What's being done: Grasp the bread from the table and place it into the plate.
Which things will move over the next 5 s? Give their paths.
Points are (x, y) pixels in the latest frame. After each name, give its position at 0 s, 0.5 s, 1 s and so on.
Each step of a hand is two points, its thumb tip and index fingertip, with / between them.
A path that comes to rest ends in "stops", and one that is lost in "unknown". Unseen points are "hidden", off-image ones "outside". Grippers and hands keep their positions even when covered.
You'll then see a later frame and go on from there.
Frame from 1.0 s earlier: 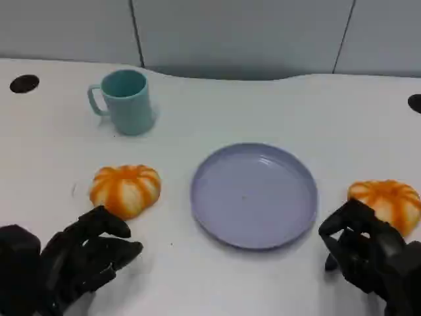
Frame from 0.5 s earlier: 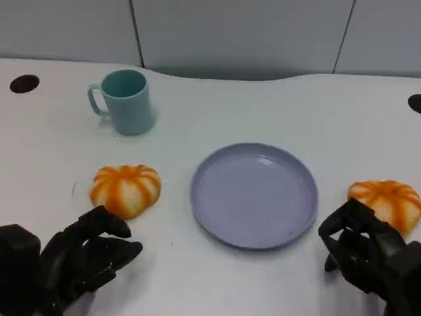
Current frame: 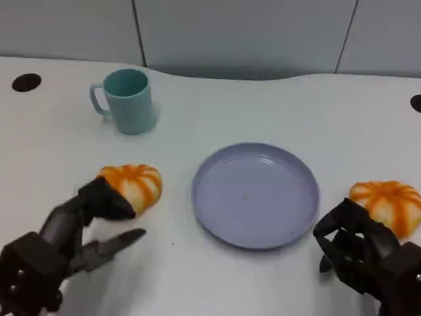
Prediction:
orange striped ring bread: (126, 191) (126, 191) (126, 191) (126, 192) (131, 189) (144, 169) (187, 141) (238, 146) (245, 174) (252, 202) (253, 208)
left robot hand: (145, 232)/(134, 215) (127, 208)/(150, 155) (124, 201)/(137, 150) (127, 204)/(140, 160) (135, 206)/(141, 167) (154, 193)/(146, 154) (198, 173)/(186, 125) (241, 172)/(241, 120) (244, 177)/(254, 126) (248, 181)/(267, 132) (212, 173)/(227, 122)
right robot hand: (318, 238)/(315, 232) (314, 238)/(311, 231) (312, 238)/(310, 232) (315, 243)/(312, 237) (316, 246)/(313, 241) (315, 247)/(312, 241) (312, 245)/(309, 238) (309, 242)/(306, 235) (306, 241)/(303, 235) stops

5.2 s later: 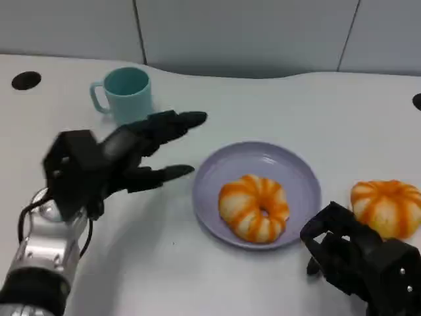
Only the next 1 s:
left robot hand: (193, 169)/(206, 117) (164, 203)/(167, 171) (143, 255)/(134, 246)

